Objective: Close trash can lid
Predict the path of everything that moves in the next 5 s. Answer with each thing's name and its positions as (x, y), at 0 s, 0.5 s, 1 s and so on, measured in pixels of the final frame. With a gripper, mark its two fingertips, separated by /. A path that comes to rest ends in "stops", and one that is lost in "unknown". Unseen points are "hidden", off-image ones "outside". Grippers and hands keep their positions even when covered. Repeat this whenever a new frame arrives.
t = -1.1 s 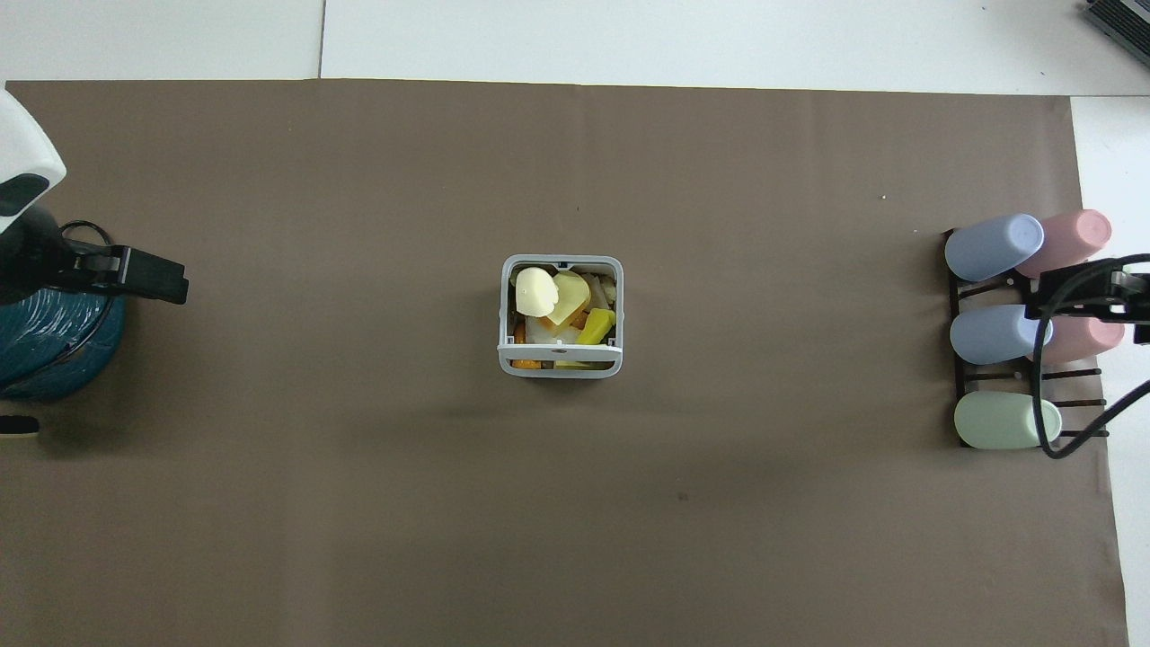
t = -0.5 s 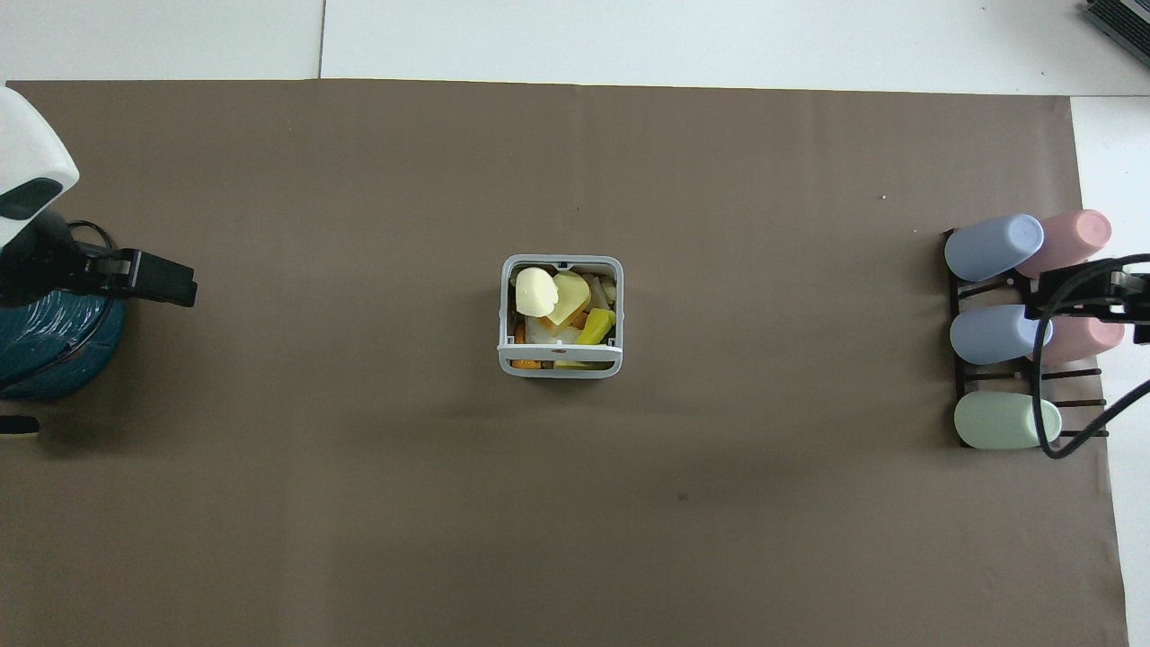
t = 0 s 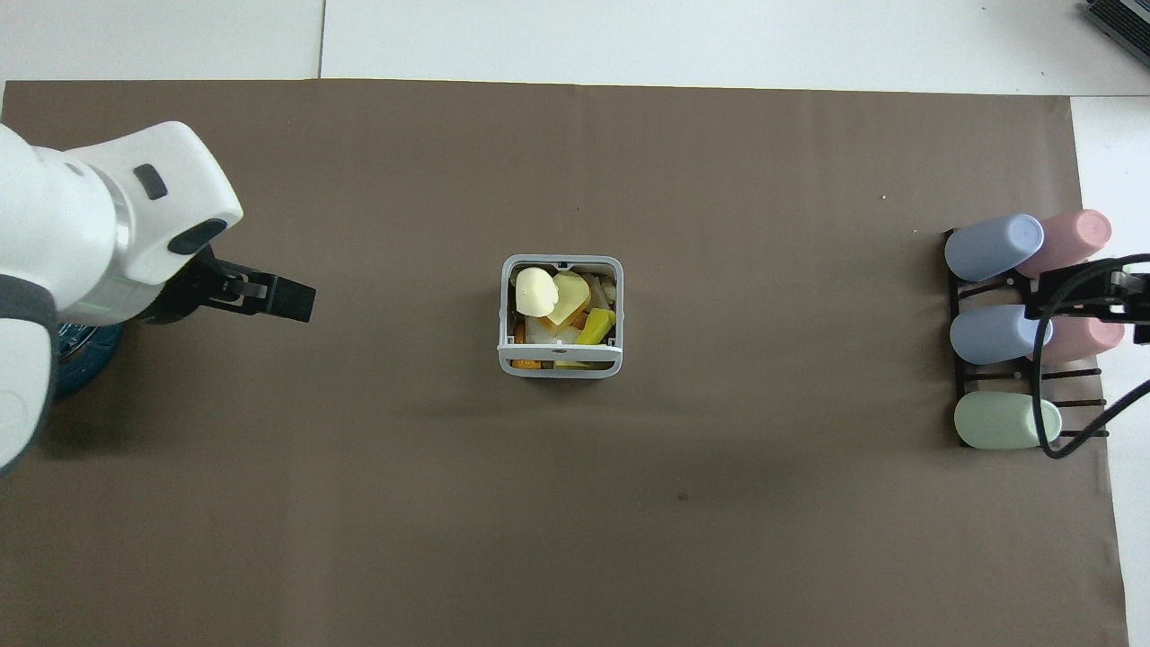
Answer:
white trash can lid: (561, 354) (561, 354) (561, 352) (561, 337) (562, 320) stops
robot's left gripper: (303, 304)/(206, 285) (479, 361)/(393, 341) (536, 367)/(513, 362) (542, 319)/(540, 319) (540, 289)/(540, 289) (555, 283)/(555, 283) (541, 304)/(540, 304) (463, 319)/(428, 316) (306, 275)/(220, 274) (170, 265)/(71, 259) (94, 272)/outside

